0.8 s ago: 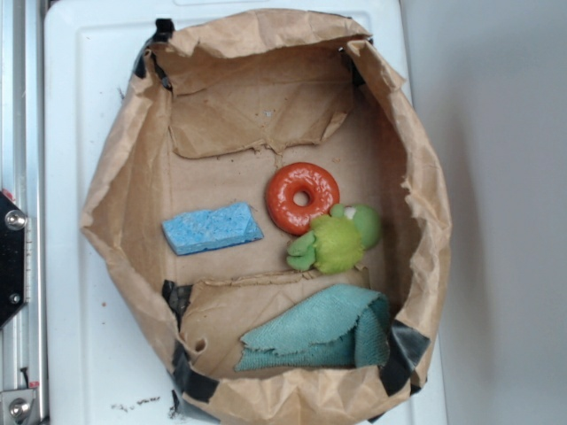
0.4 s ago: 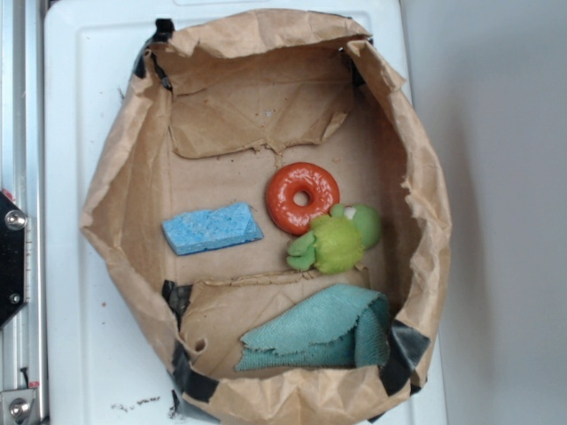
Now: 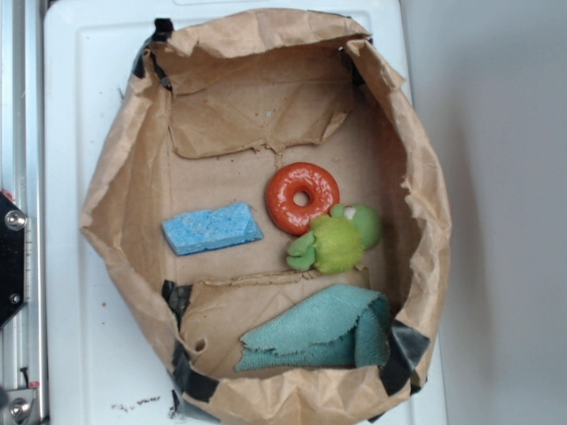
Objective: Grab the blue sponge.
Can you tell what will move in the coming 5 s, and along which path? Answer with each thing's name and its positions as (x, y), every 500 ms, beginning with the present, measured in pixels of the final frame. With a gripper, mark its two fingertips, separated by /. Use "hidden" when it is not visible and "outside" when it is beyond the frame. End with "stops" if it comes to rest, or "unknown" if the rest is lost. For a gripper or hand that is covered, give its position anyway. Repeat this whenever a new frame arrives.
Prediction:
blue sponge: (212, 228) (212, 228) (212, 228) (212, 228) (212, 228) (212, 228) (212, 228) (212, 228) (214, 230) (205, 221) (196, 210)
black robot gripper: outside outside (93, 226)/(93, 288) (162, 193)/(148, 255) (199, 170)/(183, 233) (193, 164)/(188, 231) (210, 167)/(201, 237) (224, 177)/(216, 242) (215, 196)/(212, 246) (202, 197)/(199, 238) (195, 188)/(192, 228)

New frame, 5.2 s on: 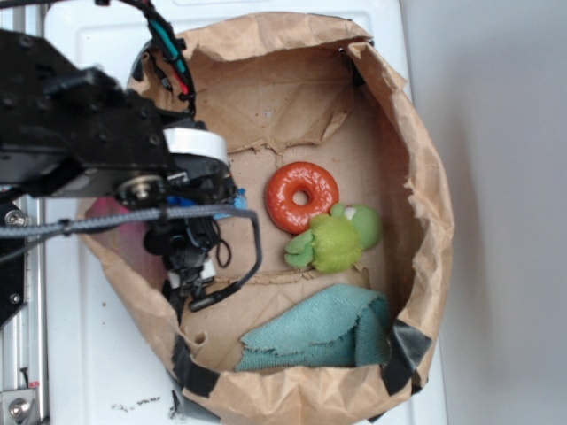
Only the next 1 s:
black robot gripper: (197, 186)/(197, 228) (210, 190)/(209, 229) (199, 191)/(199, 228)

